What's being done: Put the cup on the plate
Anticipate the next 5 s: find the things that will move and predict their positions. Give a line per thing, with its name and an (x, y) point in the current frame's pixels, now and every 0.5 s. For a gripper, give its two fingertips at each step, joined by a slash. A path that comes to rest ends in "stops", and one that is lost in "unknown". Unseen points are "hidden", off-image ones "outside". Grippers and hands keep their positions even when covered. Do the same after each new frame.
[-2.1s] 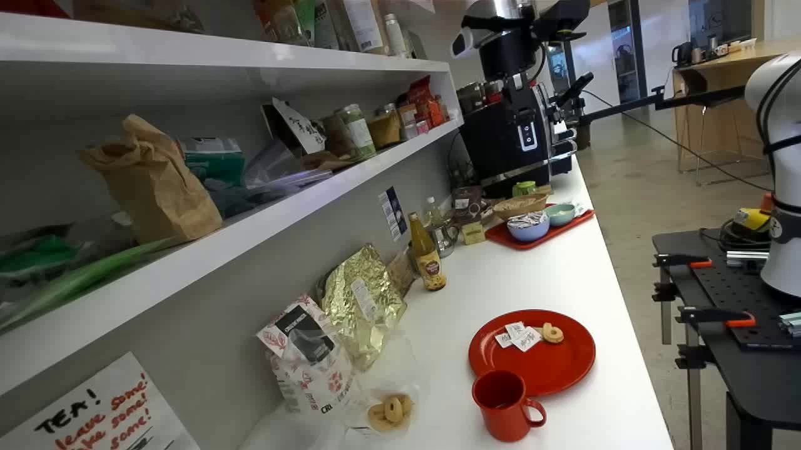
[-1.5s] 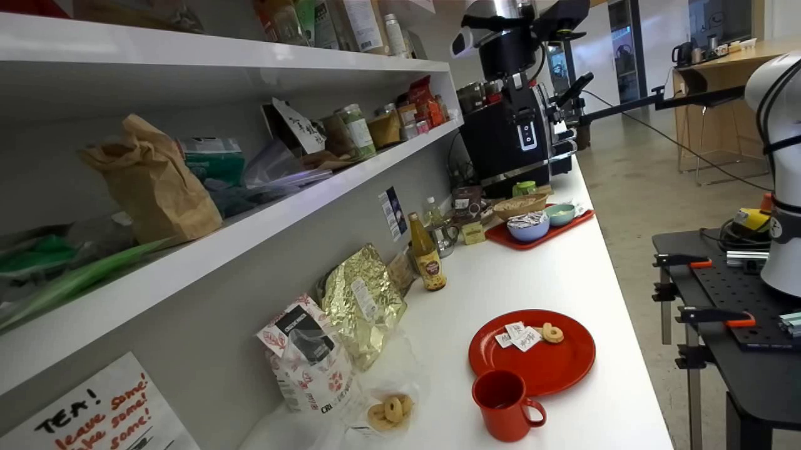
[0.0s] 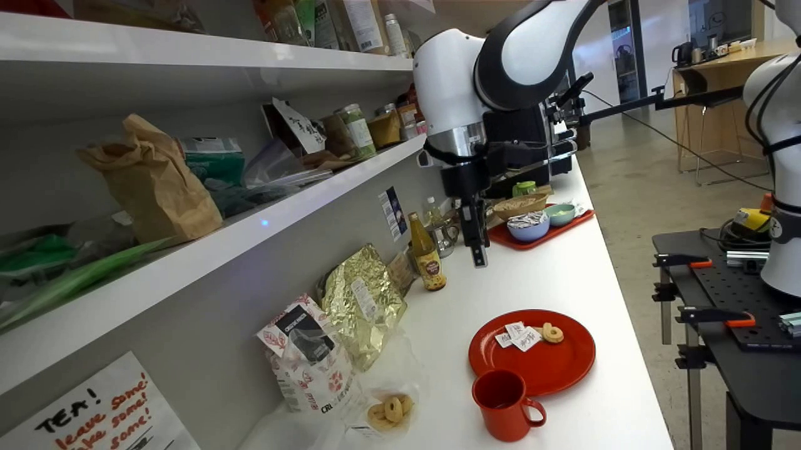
gripper: (483, 247)/(481, 265) (480, 270)/(480, 293) (495, 290)/(499, 318) (507, 303)/(513, 334) (523, 321)/(528, 354) (515, 330)/(512, 364) (514, 340)/(509, 379) (516, 341)/(511, 381) (517, 340)/(511, 379) (508, 332)/(496, 365) (496, 343)/(477, 378)

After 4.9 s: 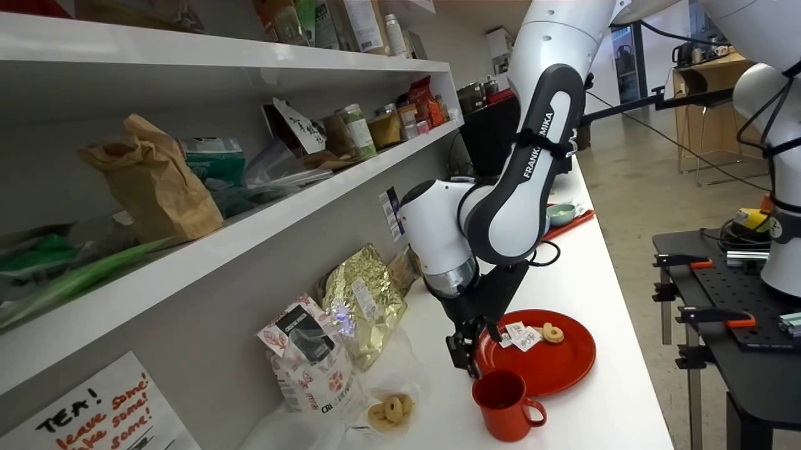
red cup: (506, 405) (506, 405) (505, 405) (500, 402) (491, 396) (482, 389) (467, 373) (474, 347) (501, 337) (519, 341) (537, 345)
gripper: (495, 340)/(478, 373) (501, 355)/(483, 393) (506, 355)/(489, 389) (506, 367)/(499, 382) (502, 373)/(501, 376) (490, 369)/(489, 371) (479, 353)/(477, 355) (486, 329)/(484, 331) (512, 319)/(511, 321) (532, 321)/(531, 323) (546, 327)/(545, 329)

